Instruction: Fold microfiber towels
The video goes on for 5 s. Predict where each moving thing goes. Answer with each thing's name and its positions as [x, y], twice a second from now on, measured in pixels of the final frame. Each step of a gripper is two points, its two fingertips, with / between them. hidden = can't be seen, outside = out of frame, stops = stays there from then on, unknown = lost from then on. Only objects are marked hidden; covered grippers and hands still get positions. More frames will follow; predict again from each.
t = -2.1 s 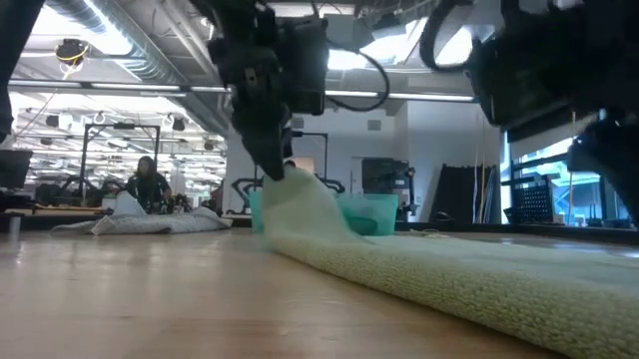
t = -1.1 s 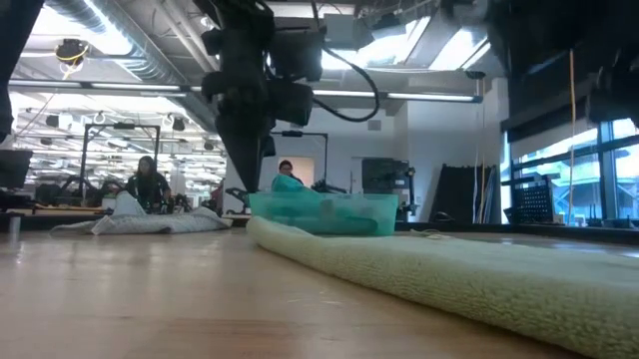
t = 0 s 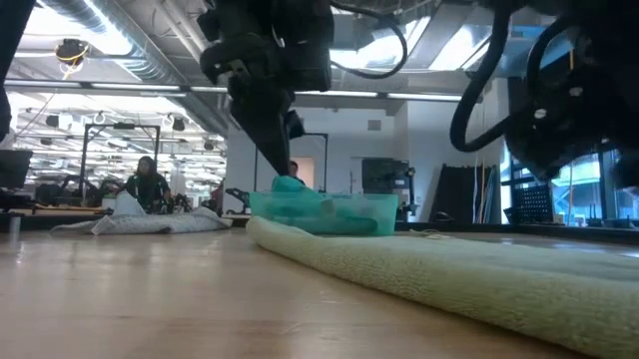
light green microfiber towel: [454, 273] [449, 263] [444, 260] [444, 260] [444, 260] [444, 260] [444, 260] [445, 261] [447, 262] [450, 262] [456, 260]
robot's left gripper: [285, 175]/[285, 174] [271, 173]/[271, 173] [282, 178]/[282, 178] [270, 188]/[269, 186] [239, 170]/[237, 169] [250, 166]/[248, 164] [256, 164]/[255, 163] [257, 165]/[256, 163] [257, 165]/[257, 163] [275, 164]/[274, 163] [358, 99]/[344, 90]

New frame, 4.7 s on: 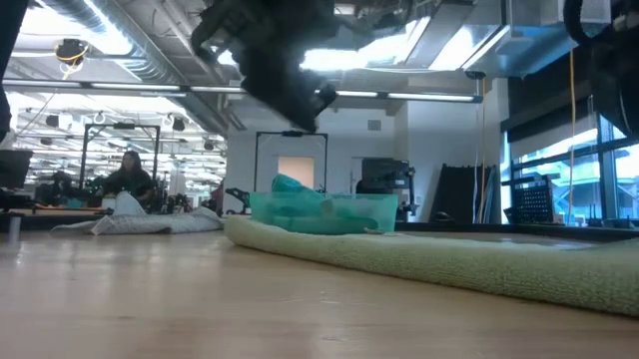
light green microfiber towel: [451, 262] [459, 258] [494, 230] [494, 228] [491, 228] [491, 226] [491, 215] [481, 215] [455, 231] [429, 247] [384, 255]
robot's left gripper: [309, 134]/[306, 133] [366, 110]/[344, 93] [420, 63]/[395, 35] [507, 55]/[489, 17] [611, 87]/[607, 50] [535, 187]/[520, 173] [412, 258]/[390, 255] [376, 254]/[357, 248] [329, 256]/[303, 242] [255, 256]/[234, 236] [221, 252]/[201, 232]
robot's right gripper: outside outside outside outside outside outside outside outside outside outside [509, 257]/[514, 273]

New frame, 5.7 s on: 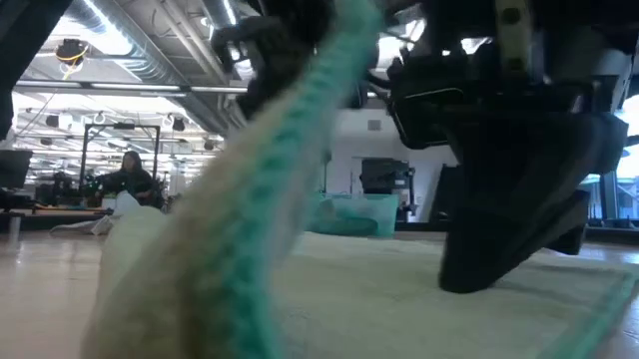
light green microfiber towel: [319, 265] [328, 271] [337, 277] [343, 280] [334, 277] [326, 273] [319, 270] stops
robot's left gripper: [287, 198]/[278, 186] [286, 211]/[282, 206] [219, 256]/[215, 252] [201, 247]/[197, 243] [179, 252]/[174, 248] [191, 229]/[186, 225] [177, 156]/[169, 143] [239, 132]/[233, 117] [240, 119]/[233, 101] [245, 115]/[239, 98] [266, 110]/[261, 93]
robot's right gripper: [472, 316]/[474, 320] outside outside outside [582, 284]/[580, 284] [570, 224]/[568, 225] outside outside outside outside outside

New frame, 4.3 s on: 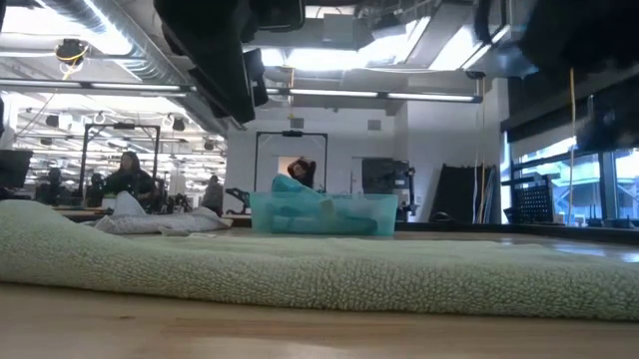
light green microfiber towel: [319, 270] [319, 270] [319, 270] [319, 270] [319, 270] [327, 264] [342, 259] [354, 255] [354, 255] [356, 255] [359, 250]
robot's left gripper: [244, 118]/[237, 102] [256, 110]/[251, 93] [292, 91]/[288, 72] [314, 88]/[313, 70] [332, 73]/[330, 55] [391, 20]/outside [440, 98]/[436, 65] [546, 76]/[545, 25] [513, 167]/[513, 129] [480, 237]/[480, 204] [376, 261]/[366, 221]

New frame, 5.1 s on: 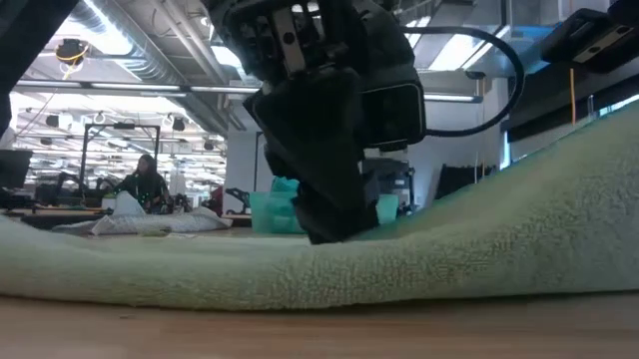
light green microfiber towel: [359, 249] [359, 238] [355, 239] [362, 244] [364, 241] [364, 239] [364, 241] [364, 244] [362, 240] [355, 221] [358, 216]
robot's left gripper: [359, 260]/[347, 217] [282, 253]/[267, 207] [192, 209]/[170, 164] [57, 232]/[14, 190] outside outside outside [154, 218]/[118, 181] [258, 240]/[243, 201] [262, 252]/[249, 215] [273, 227]/[257, 177]
robot's right gripper: outside outside outside outside outside outside/[637, 128] [637, 125]/[636, 126] [603, 126]/[597, 127] [588, 124]/[586, 125] [562, 68]/[559, 69] [569, 71]/[567, 72]

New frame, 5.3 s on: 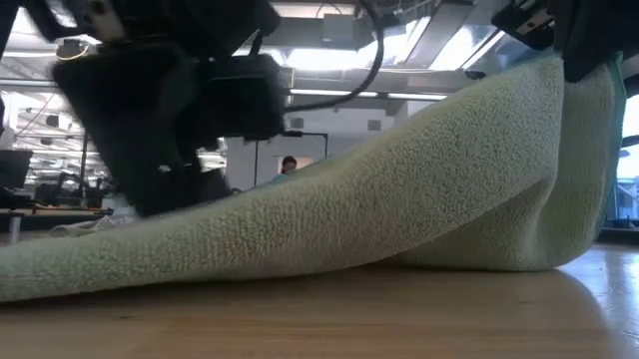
light green microfiber towel: [359, 213] [354, 212] [349, 211] [344, 210] [339, 215] [333, 219] [318, 220] [291, 219] [272, 225] [260, 233] [247, 241]
robot's left gripper: [179, 259]/[144, 204] [59, 276]/[6, 212] [60, 274]/[21, 223] [9, 245]/outside outside outside outside [16, 210]/[16, 210] [76, 206]/[76, 206] [85, 209]/[85, 209] [85, 211]/[82, 215]
robot's right gripper: [570, 80]/[568, 81] [572, 85]/[570, 86] [573, 85]/[570, 86] [599, 114]/[596, 115] [613, 127]/[610, 127] [615, 126]/[613, 127] [536, 109]/[534, 109] [444, 139]/[442, 140] [408, 154]/[407, 153] [392, 169]/[392, 169] [391, 176]/[387, 176]

